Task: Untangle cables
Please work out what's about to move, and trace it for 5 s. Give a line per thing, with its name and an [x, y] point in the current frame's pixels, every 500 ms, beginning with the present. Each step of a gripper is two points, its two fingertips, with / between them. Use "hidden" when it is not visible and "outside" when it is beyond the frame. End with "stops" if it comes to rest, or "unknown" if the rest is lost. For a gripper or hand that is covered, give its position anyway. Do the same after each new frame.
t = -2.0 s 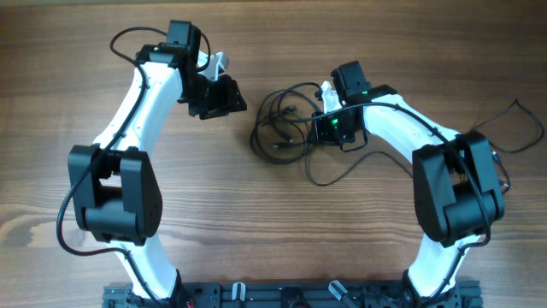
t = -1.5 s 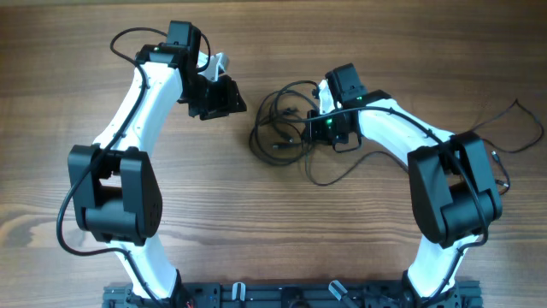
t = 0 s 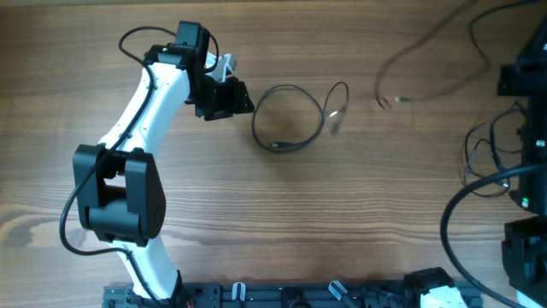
thin black cable: [436, 60] [474, 92] [501, 123] [483, 145] [482, 149] stops
thick black cable: [297, 119] [293, 120] [290, 121] [290, 121] [290, 121] [290, 121] [290, 121] [290, 121] [286, 120] [282, 118] [283, 116]
robot's left gripper: [235, 114]/[254, 110] [257, 118]/[279, 117] [255, 121]/[277, 120] [255, 122]/[276, 121] [255, 122]/[277, 120] [255, 122]/[277, 120] [255, 121]/[277, 120] [227, 125]/[251, 120] [178, 132]/[209, 116] stops
robot's right gripper: outside [461, 20]/[462, 20] outside [478, 107]/[500, 133] [438, 126]/[462, 156] [471, 85]/[499, 113] [440, 164]/[471, 194] [374, 100]/[407, 106] [292, 137]/[315, 143] [300, 135]/[300, 135] [306, 118]/[319, 119]

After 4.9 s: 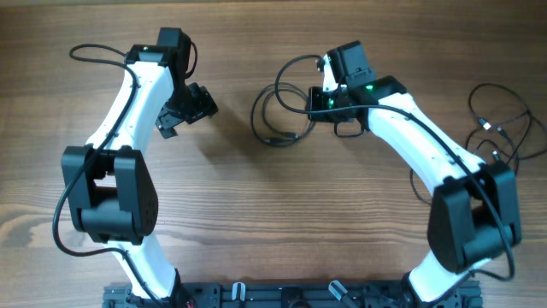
thick black cable: [283, 116] [282, 116] [292, 107] [369, 96] [479, 86] [434, 111] [460, 131] stops
robot's left gripper: [178, 133]/[209, 117] [178, 133]/[209, 117] [178, 134]/[209, 118] [178, 134]/[209, 118] [178, 134]/[209, 118] [178, 134]/[209, 118] [178, 134]/[209, 118] [200, 114]/[237, 101] [180, 156]/[222, 148] [175, 155]/[218, 145] [169, 158]/[213, 148]
robot's right gripper: [307, 109]/[313, 110] [302, 120]/[315, 123] [308, 121]/[308, 121] [337, 32]/[337, 31] outside [471, 101]/[471, 102] [486, 100]/[515, 129] [395, 83]/[424, 94] [352, 135]/[392, 137] [380, 143]/[427, 139] [371, 144]/[416, 141]

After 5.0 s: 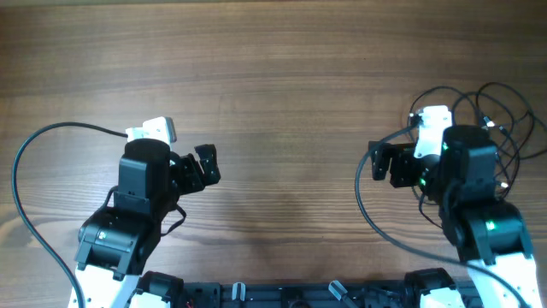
robot's left gripper: [169, 158]/[213, 148] [176, 162]/[219, 151] [179, 165]/[221, 155] [179, 165]/[221, 155] [179, 165]/[221, 155] [179, 165]/[221, 155] [162, 162]/[199, 152] [145, 153]/[191, 156] [162, 160]/[207, 169] [168, 159]/[213, 171] [169, 159]/[213, 171]
robot's right gripper: [371, 144]/[416, 141] [413, 138]/[473, 129] [395, 154]/[447, 148] [403, 155]/[452, 157] stops

